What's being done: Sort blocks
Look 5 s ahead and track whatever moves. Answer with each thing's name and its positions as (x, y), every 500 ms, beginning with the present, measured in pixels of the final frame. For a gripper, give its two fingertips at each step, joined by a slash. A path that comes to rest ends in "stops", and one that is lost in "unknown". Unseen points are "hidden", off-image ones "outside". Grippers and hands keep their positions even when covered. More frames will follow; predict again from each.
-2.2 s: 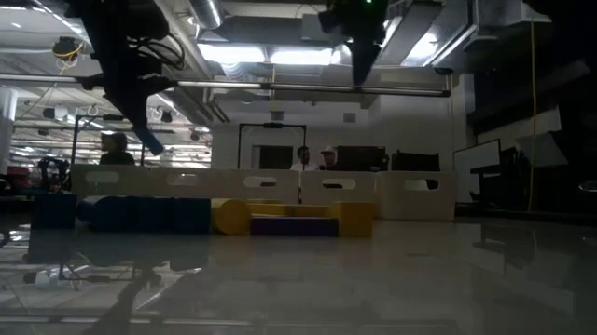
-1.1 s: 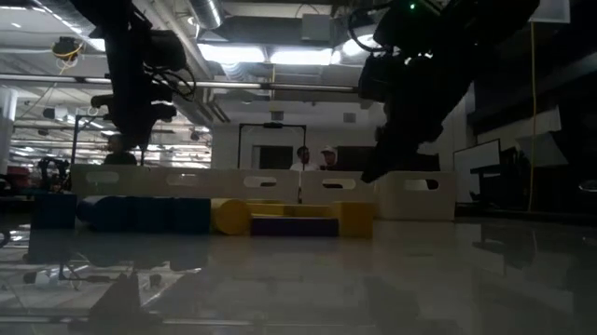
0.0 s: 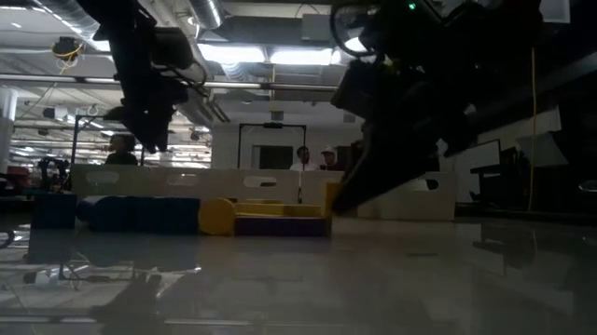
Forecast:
yellow cube: (341, 200) (329, 159) (336, 147) (342, 160) hidden hidden hidden hidden hidden hidden hidden
red flat block: hidden hidden hidden hidden hidden hidden hidden (175, 181) (195, 133) hidden hidden
robot's left gripper: (154, 154)/(163, 153) (168, 149)/(173, 145) (177, 143)/(178, 137) (174, 150)/(172, 143) (164, 188)/(158, 187) (156, 202)/(150, 201) (144, 224)/(135, 226) (160, 186)/(155, 186) (191, 130)/(193, 132) (193, 133)/(200, 139) (191, 137)/(200, 143)
robot's right gripper: (333, 211)/(327, 213) (324, 170)/(319, 167) (331, 157)/(329, 148) (339, 166)/(339, 159) (332, 164)/(334, 154) (332, 164)/(335, 155) (330, 164)/(333, 156) (306, 144)/(301, 146) (254, 107)/(266, 123) (249, 152)/(271, 159) (253, 194)/(276, 191)

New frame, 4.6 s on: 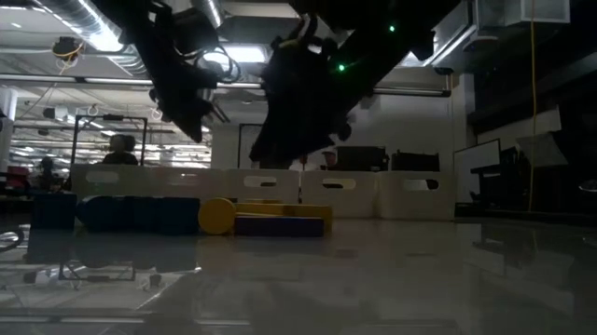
blue cube: (54, 211) (54, 211) (54, 211) (54, 211) (54, 211) (54, 211) (54, 211) (54, 211) (54, 211) (55, 205) (70, 167)
robot's left gripper: (191, 136)/(199, 142) (191, 137)/(200, 143) (191, 137)/(200, 143) (191, 137)/(200, 143) (184, 132)/(191, 138) (145, 133)/(150, 125) (85, 149)/(85, 137) (68, 168)/(66, 151) (50, 203)/(44, 193) (51, 227)/(43, 223) (69, 176)/(65, 168)
robot's right gripper: (252, 159)/(275, 163) (253, 196)/(276, 193) (257, 206)/(277, 205) (259, 200)/(270, 199) (265, 140)/(273, 137) (313, 152)/(319, 146) (326, 162)/(333, 158) (322, 163)/(330, 160) (321, 163)/(329, 160) (320, 163)/(328, 160) (279, 144)/(283, 149)

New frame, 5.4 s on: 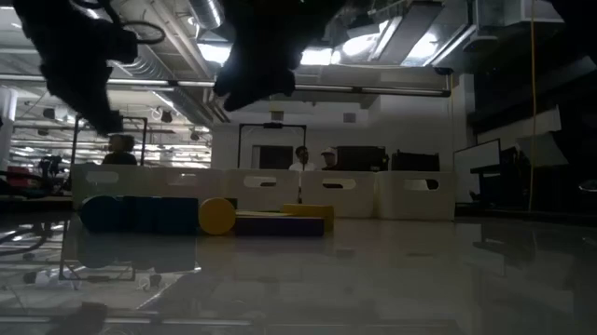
yellow cylinder: (216, 216) (216, 216) (216, 216) (218, 216) (228, 217) (234, 217) stops
purple bar: (279, 226) (279, 226) (279, 226) (281, 226) (289, 226) (295, 226) stops
blue arch block: (176, 215) (176, 215) (176, 215) (177, 215) (183, 208) (186, 167) (188, 130) (183, 111) (176, 108) stops
robot's left gripper: (108, 133)/(111, 131) (122, 110)/(132, 112) (129, 117)/(139, 121) (128, 132)/(144, 139) (137, 146)/(152, 149) (148, 155)/(160, 149) (168, 124)/(173, 103) (177, 113)/(177, 91) (172, 111)/(170, 92) (166, 103)/(165, 96) (169, 102)/(168, 96)
robot's right gripper: (216, 93)/(226, 108) (174, 146)/(197, 159) (170, 180)/(198, 185) (164, 201)/(193, 202) (176, 210)/(188, 210) (175, 179)/(181, 179) (189, 122)/(192, 121) (182, 101)/(185, 100) (177, 97)/(181, 95) (171, 101)/(175, 99) (170, 102)/(174, 100)

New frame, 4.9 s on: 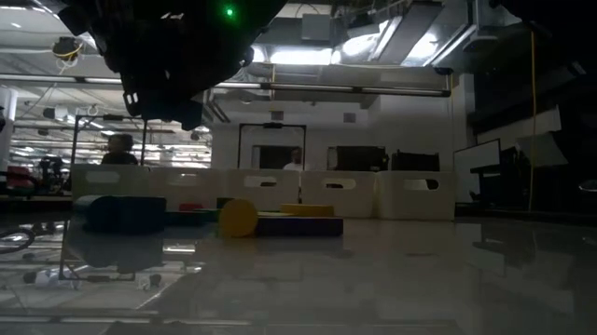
blue arch block: (173, 111) (176, 112) (187, 120) (201, 116) (181, 96) (168, 74) (167, 74) (167, 78) (174, 106) (158, 133) hidden
robot's left gripper: (168, 100)/(168, 97) (172, 112)/(167, 95) (168, 129)/(167, 112) (170, 127)/(169, 109) (167, 93)/(156, 71) (159, 81)/(146, 54) (155, 79)/(147, 64) (153, 80)/(145, 65) (169, 112)/(170, 107) (145, 125)/(155, 126) (138, 158)/(149, 163)
robot's right gripper: (170, 102)/(174, 100) (175, 103)/(177, 102) (183, 110)/(186, 109) (200, 110)/(202, 108) (177, 88)/(179, 86) (162, 65)/(164, 63) (160, 66)/(162, 64) (152, 70)/(160, 61) (219, 66)/(226, 54) (302, 90)/(305, 91) (276, 150)/(274, 151)

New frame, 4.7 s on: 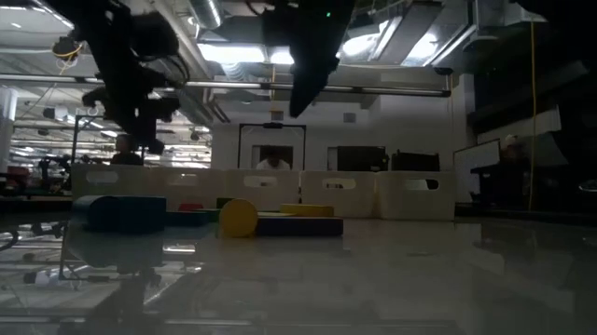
green flat bar: (266, 216) (266, 216) (266, 216) (266, 216) (266, 216) (268, 216) (269, 215) (271, 215) (273, 215) (291, 174) (326, 135)
robot's left gripper: (142, 140)/(152, 142) (136, 163)/(150, 169) (140, 166)/(155, 170) (146, 169)/(160, 172) (163, 165)/(176, 167) (175, 160)/(187, 162) (175, 160)/(187, 162) (175, 160)/(187, 162) (176, 160)/(188, 162) (188, 155)/(200, 156) (197, 151)/(208, 152)
robot's right gripper: (293, 112)/(293, 116) (278, 178)/(274, 175) (270, 200)/(265, 197) (272, 219)/(266, 214) (280, 225)/(273, 220) (289, 223)/(281, 219) (279, 208)/(272, 204) (282, 217)/(274, 213) (286, 226)/(279, 222) (313, 183)/(306, 180) (350, 124)/(344, 121)

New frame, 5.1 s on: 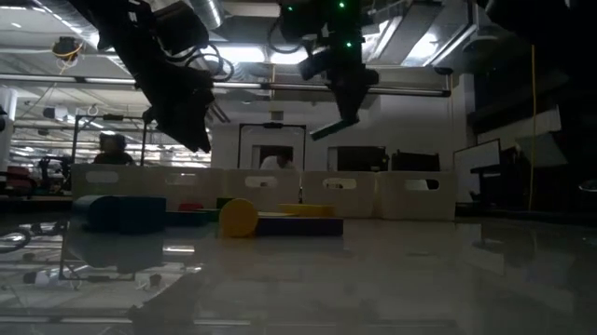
green cube: (227, 207) (227, 207) (227, 207) (227, 207) (227, 207) hidden hidden (248, 208) stops
robot's left gripper: (198, 151)/(208, 151) (203, 148)/(211, 148) (203, 148)/(212, 148) (202, 155)/(213, 148) (225, 187)/(231, 189) (230, 201)/(235, 207) (231, 199)/(234, 201) (237, 187)/(242, 188) (239, 194)/(246, 194) (241, 203)/(247, 204) (240, 211)/(244, 213)
robot's right gripper: (350, 125)/(346, 122) (370, 138)/(374, 138) (424, 171)/(427, 170) (429, 179)/(432, 177) (425, 180)/(429, 178) (425, 180)/(429, 178) (425, 180)/(428, 178) (425, 180)/(428, 178) (397, 160)/(403, 159) (381, 157)/(388, 156) (347, 146)/(348, 149)

